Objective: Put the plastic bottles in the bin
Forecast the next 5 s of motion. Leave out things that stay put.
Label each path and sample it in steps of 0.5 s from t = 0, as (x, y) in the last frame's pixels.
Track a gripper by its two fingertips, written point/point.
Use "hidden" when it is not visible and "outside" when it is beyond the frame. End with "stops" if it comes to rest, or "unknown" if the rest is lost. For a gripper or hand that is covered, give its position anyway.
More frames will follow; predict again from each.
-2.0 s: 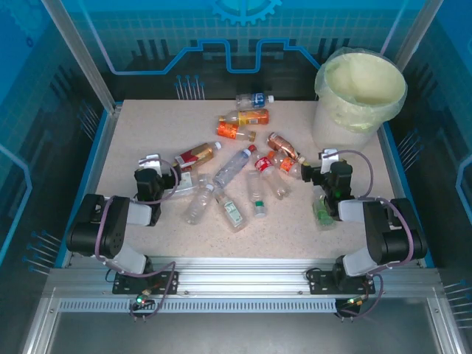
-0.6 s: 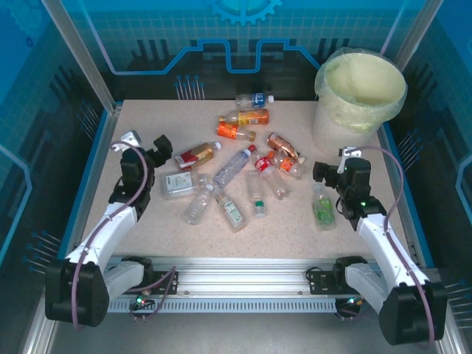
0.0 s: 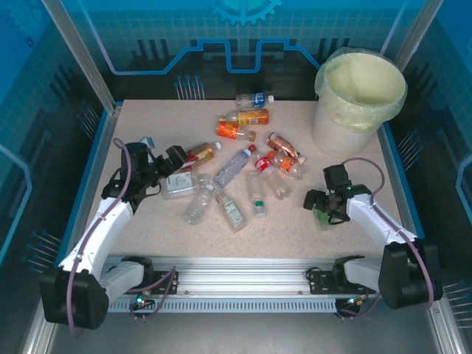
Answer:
green-label plastic bottle: (323, 209) (323, 209) (312, 184) (306, 149) (318, 75) (332, 66) (343, 71) hidden hidden hidden hidden
white bin with yellowish liner: (356, 102) (356, 102) (356, 102) (356, 102) (356, 102) (356, 102) (355, 102) (347, 104) (340, 106) stops
robot's left gripper: (164, 168)/(183, 153) (165, 174)/(184, 162) (180, 179)/(196, 166) (199, 170)/(215, 162) (196, 170)/(213, 162) (188, 173)/(207, 165) (179, 177)/(200, 167) (182, 183)/(203, 174) (182, 198)/(203, 189) (182, 210)/(204, 202) (187, 219)/(207, 213)
robot's right gripper: (311, 204)/(336, 212) (310, 208)/(331, 214) (308, 203)/(321, 205) (288, 147)/(301, 148) (308, 74)/(321, 76) (342, 53)/(355, 59) (335, 73)/(349, 77) (317, 79)/(331, 83) (307, 82)/(323, 87) (311, 78)/(332, 83) (307, 103)/(332, 104)

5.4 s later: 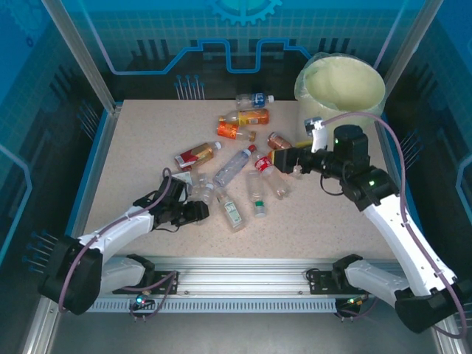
clear unlabelled bottle with white cap: (201, 204) (218, 186) (232, 170) (239, 172) (242, 174) (244, 175) (246, 176) (257, 164) (282, 125) (323, 83) (337, 77)
robot's left gripper: (193, 218)/(206, 214) (202, 200)/(213, 198) (226, 189)/(234, 190) (232, 190)/(239, 192) (234, 191)/(240, 194) (235, 190)/(240, 192) (228, 188)/(238, 193) (219, 184)/(232, 190) (194, 188)/(215, 187) (181, 195)/(204, 189) (167, 204)/(188, 193)
robot's right gripper: (274, 152)/(296, 146) (268, 165)/(288, 165) (245, 172)/(261, 169) (230, 171)/(243, 168) (229, 170)/(238, 168) (228, 168)/(237, 166) (232, 168)/(243, 165) (247, 153)/(259, 150) (275, 110)/(290, 108) (321, 65)/(339, 67) (333, 64)/(351, 67)

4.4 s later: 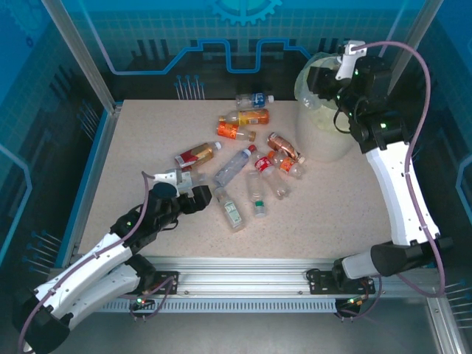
clear unlabelled bottle with white cap: (320, 85) (337, 77) hidden hidden hidden hidden hidden hidden hidden hidden hidden
square clear bottle with white label: (182, 184) (182, 184) (182, 184) (182, 184) (182, 184) (182, 184) (185, 186) (190, 190) (190, 190) (191, 191) (195, 192)
robot's left gripper: (184, 194)/(207, 189) (169, 203)/(191, 192) (161, 209)/(181, 195) (162, 206)/(180, 188) (158, 199)/(166, 174) (153, 171)/(168, 153) (164, 169)/(178, 154) (176, 200)/(194, 188) (161, 200)/(185, 190) (174, 185)/(195, 176) (180, 204)/(203, 200)
robot's right gripper: (314, 70)/(333, 70) (334, 61)/(352, 64) (328, 77)/(347, 80) (322, 78)/(350, 84) (306, 117)/(332, 117) (299, 142)/(323, 139) (299, 144)/(324, 140) (295, 144)/(319, 140) (289, 146)/(313, 141) stops

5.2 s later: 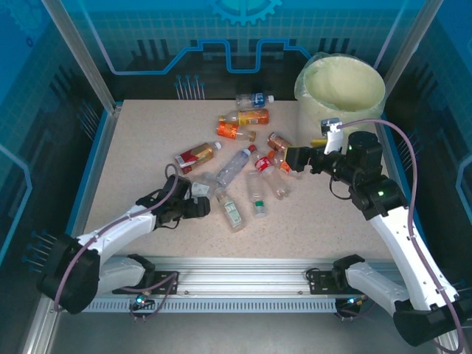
square clear bottle with white label: (196, 192) (198, 192) (203, 187) (226, 169) (255, 171) (256, 168) (268, 147) (311, 104) (349, 75) hidden hidden
robot's left gripper: (180, 209)/(204, 206) (184, 208)/(209, 210) (187, 202)/(207, 204) (211, 182)/(231, 189) (236, 179)/(255, 191) (238, 178)/(257, 190) (230, 176)/(253, 192) (200, 177)/(227, 187) (187, 179)/(214, 185) (185, 180)/(212, 183) (185, 186)/(212, 185)
robot's right gripper: (288, 148)/(311, 143) (287, 148)/(310, 143) (276, 154)/(298, 147) (260, 156)/(281, 151) (248, 160)/(265, 160) (248, 162)/(258, 162) (257, 146)/(268, 145) (310, 90)/(327, 91) (347, 69)/(364, 73) (340, 82)/(358, 88) (337, 82)/(361, 89)

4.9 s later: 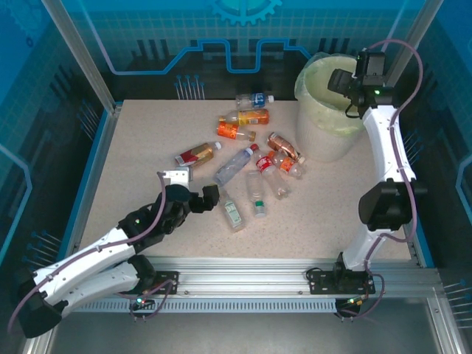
small bottle with orange cap and label: (286, 164) (286, 164) (286, 164) (285, 165) (282, 168) (279, 166) (277, 154) (275, 142) hidden hidden hidden
red-label cola bottle: (271, 173) (271, 173) (271, 173) (269, 173) (261, 173) (256, 173) stops
clear bottle with green neck band: (256, 193) (256, 193) (256, 193) (255, 193) (249, 194) stops
robot's left gripper: (187, 185)/(213, 186) (184, 193)/(210, 188) (185, 196)/(210, 189) (184, 197)/(209, 190) (182, 199)/(206, 190) (181, 199)/(206, 190) (186, 203)/(209, 192) (195, 205)/(218, 193) (213, 216)/(239, 209) (217, 217)/(244, 214) (219, 220)/(246, 216)
robot's right gripper: (337, 80)/(360, 88) (318, 99)/(348, 102) (275, 159)/(299, 148) (285, 167)/(300, 155) (281, 171)/(293, 158) (275, 180)/(286, 168) (275, 174)/(284, 165) (271, 153)/(281, 145) (276, 129)/(288, 123) (343, 86)/(358, 86) (359, 83)/(374, 84)

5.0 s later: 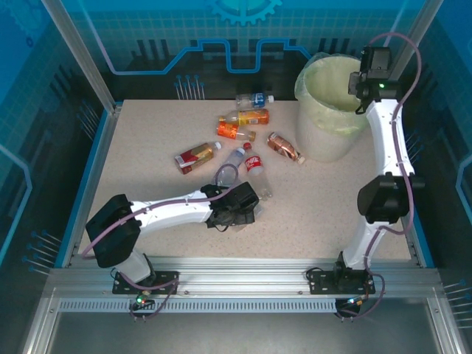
clear bottle with white and green label: (232, 209) (232, 209) (232, 209) (230, 205) (231, 198) (237, 181) (239, 169) (239, 163) (247, 156) (261, 145) (306, 105)
robot's left gripper: (219, 220)/(245, 216) (220, 221)/(247, 218) (220, 224)/(243, 221) (223, 225)/(237, 223) (226, 215)/(240, 215) (229, 195)/(241, 203) (235, 178)/(247, 188) (234, 175)/(246, 185) (235, 176)/(247, 186) (223, 170)/(246, 185) (198, 172)/(225, 181)
robot's right gripper: (359, 83)/(374, 84) (354, 91)/(376, 93) (351, 85)/(383, 88) (333, 96)/(367, 99) (304, 126)/(328, 131) (262, 156)/(279, 157) (235, 166)/(251, 161) (234, 165)/(245, 163) (237, 166)/(245, 164) (256, 148)/(265, 147) (297, 109)/(308, 112)

